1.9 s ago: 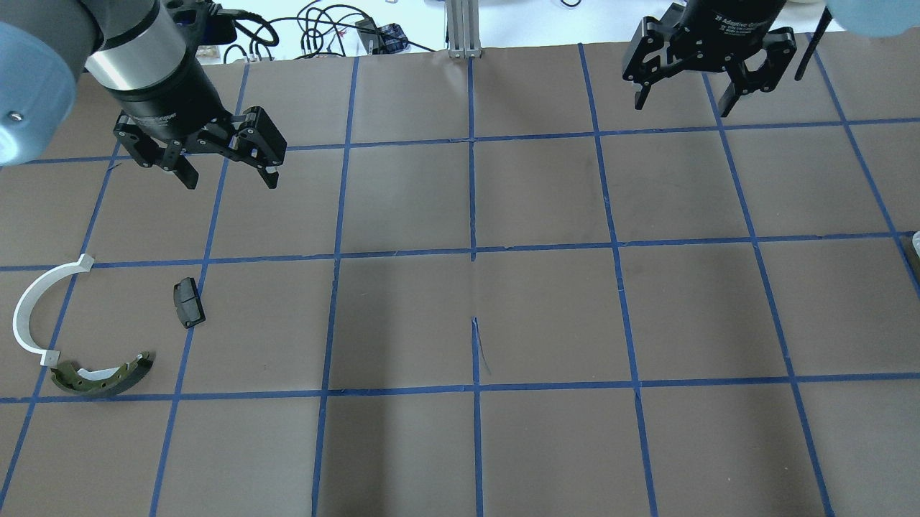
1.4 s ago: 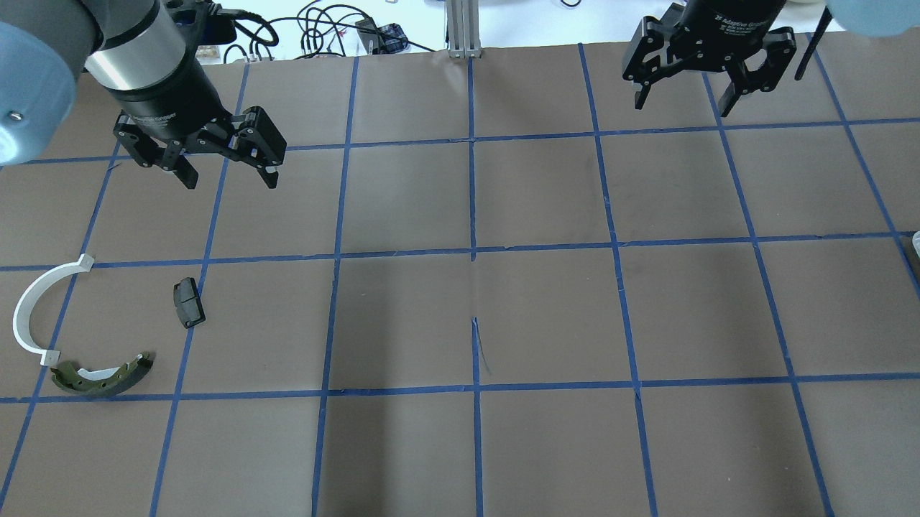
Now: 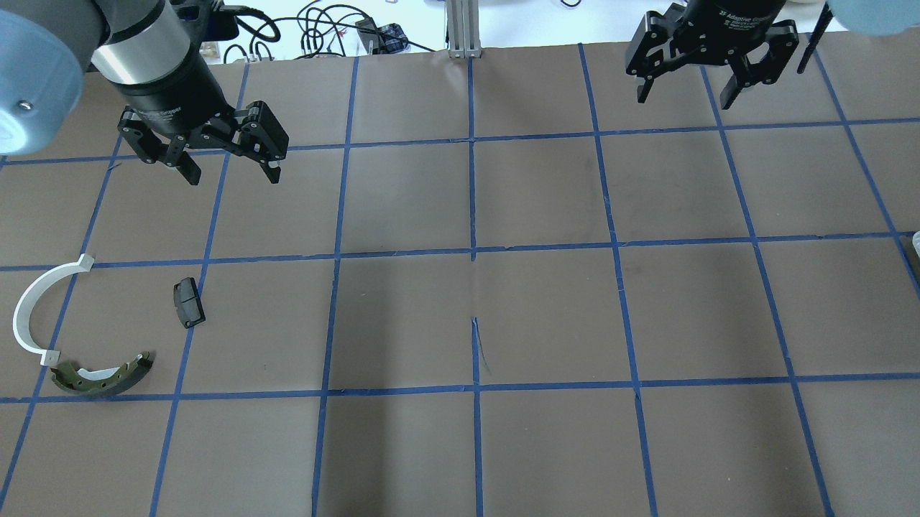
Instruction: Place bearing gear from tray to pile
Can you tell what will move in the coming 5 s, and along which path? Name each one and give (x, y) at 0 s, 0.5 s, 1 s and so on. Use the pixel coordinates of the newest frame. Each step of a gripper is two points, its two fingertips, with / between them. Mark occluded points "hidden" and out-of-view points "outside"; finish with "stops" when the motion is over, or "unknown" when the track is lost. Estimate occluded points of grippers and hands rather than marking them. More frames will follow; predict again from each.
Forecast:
small black bearing gear: hidden hidden hidden hidden hidden hidden hidden hidden hidden (898, 188) (708, 166)
robot's left gripper: (201, 180)/(274, 177) (201, 177)/(274, 175) (199, 162)/(273, 159) (201, 161)/(274, 158) stops
robot's right gripper: (645, 97)/(722, 104) (744, 78)/(822, 83) outside outside outside outside outside outside outside (899, 190)/(914, 188) (701, 159)/(716, 161)

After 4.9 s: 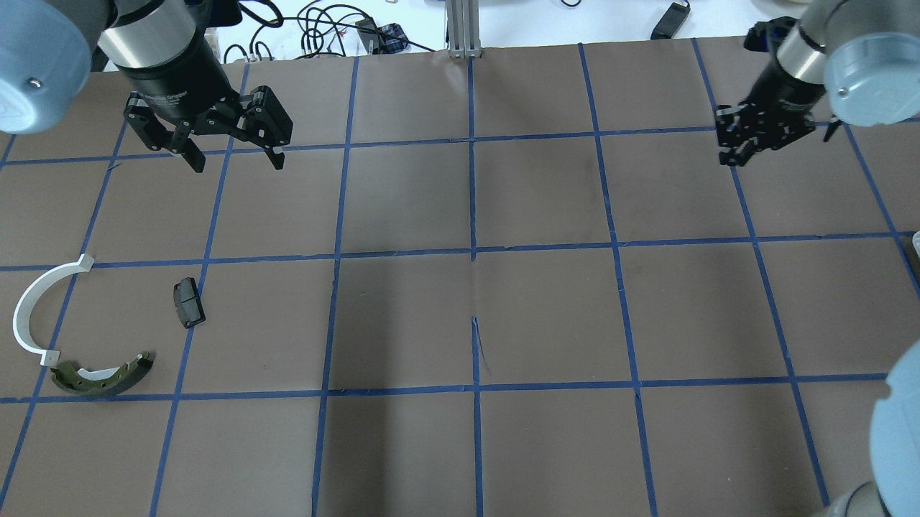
small black bearing gear: (733, 161) (609, 187) (496, 213) (484, 234) (474, 251) stops
robot's left gripper: (206, 167)/(279, 164) (205, 168)/(278, 165) (205, 169)/(278, 166) (205, 169)/(278, 166) (206, 169)/(279, 166) (239, 169)/(308, 165) (363, 172)/(423, 171) (438, 212)/(492, 211) (447, 237)/(496, 238) (447, 248)/(492, 251) (466, 252)/(478, 252)
robot's right gripper: (734, 161)/(749, 162) (587, 167)/(601, 170) (490, 213)/(503, 215) (473, 242)/(486, 244) (477, 237)/(504, 238) (585, 181)/(639, 178) (801, 172)/(856, 160) outside outside outside outside

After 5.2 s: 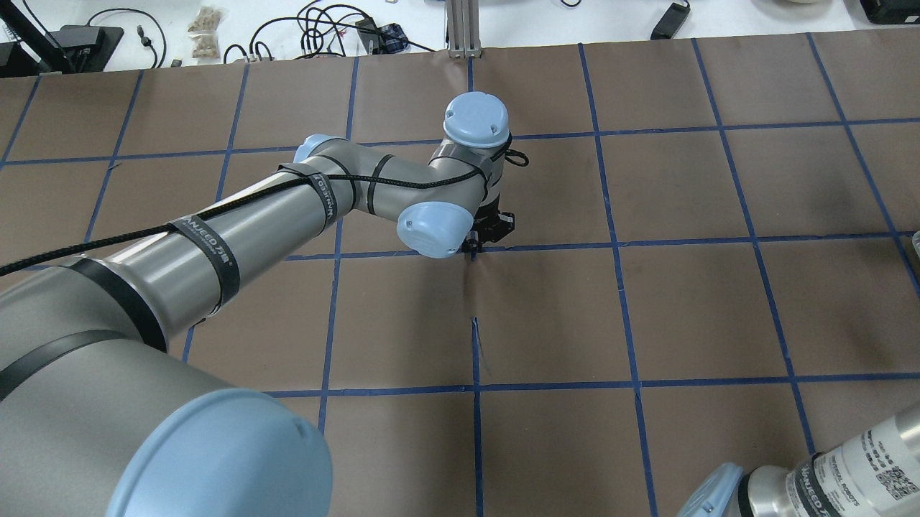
small black bearing gear: (471, 248) (405, 226) (277, 228) (219, 248) (142, 282) (127, 294) (129, 295) (131, 297) (131, 297) hidden hidden
small black bearing gear: hidden hidden (824, 186) (703, 184) (520, 210) (474, 229) (468, 230) stops
robot's left gripper: (464, 247)/(476, 248) (404, 224)/(417, 225) (264, 230)/(277, 232) (185, 264)/(198, 267) (129, 285)/(141, 287) (113, 289)/(133, 291) (110, 243)/(161, 250) (219, 214)/(273, 217) (356, 221)/(409, 222) (418, 220)/(468, 217) (434, 227)/(482, 222)
robot's right gripper: outside outside (809, 185)/(818, 184) (632, 181)/(640, 182) (503, 214)/(511, 216) (471, 227)/(486, 230) (526, 166)/(579, 173) (662, 128)/(735, 135) (697, 132)/(779, 137) (684, 134)/(765, 138) (616, 141)/(694, 149)

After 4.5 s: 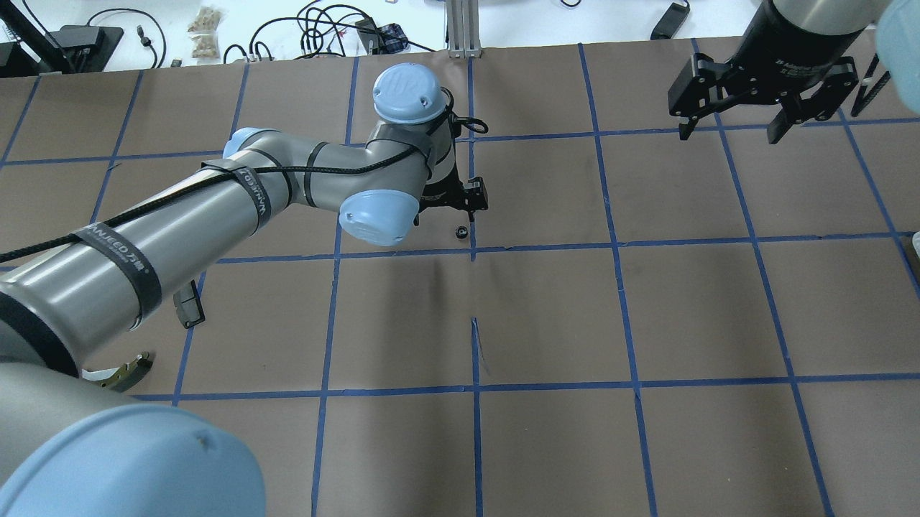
small black bearing gear: (461, 231) (461, 231) (461, 231) (435, 222) (388, 205) (243, 218) (144, 273) (144, 288) (150, 294) stops
robot's left gripper: (418, 221)/(468, 217) (434, 227)/(482, 222) (441, 232)/(478, 228) (451, 227)/(463, 225) (350, 200)/(364, 199) (209, 225)/(224, 225) (140, 272)/(153, 273) (137, 288)/(150, 288) (138, 292)/(152, 293) (127, 282)/(150, 284) (145, 239)/(184, 244)
robot's right gripper: (685, 134)/(767, 137) (617, 141)/(695, 149) (610, 142)/(688, 150) (609, 141)/(686, 149) (609, 137)/(686, 145) (609, 134)/(686, 142) stops

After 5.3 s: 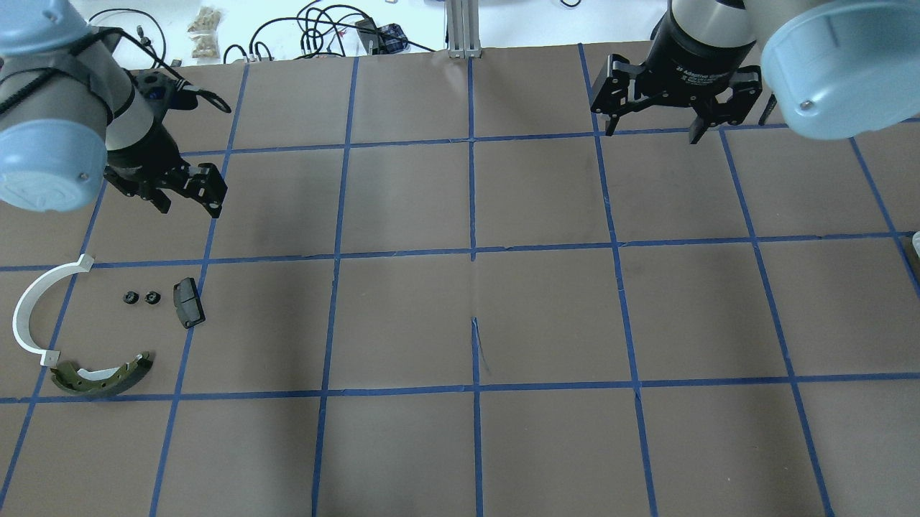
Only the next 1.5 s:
robot's left gripper: (170, 208)/(217, 212) (247, 176)/(308, 176) (237, 175)/(308, 174) (233, 160)/(303, 156)

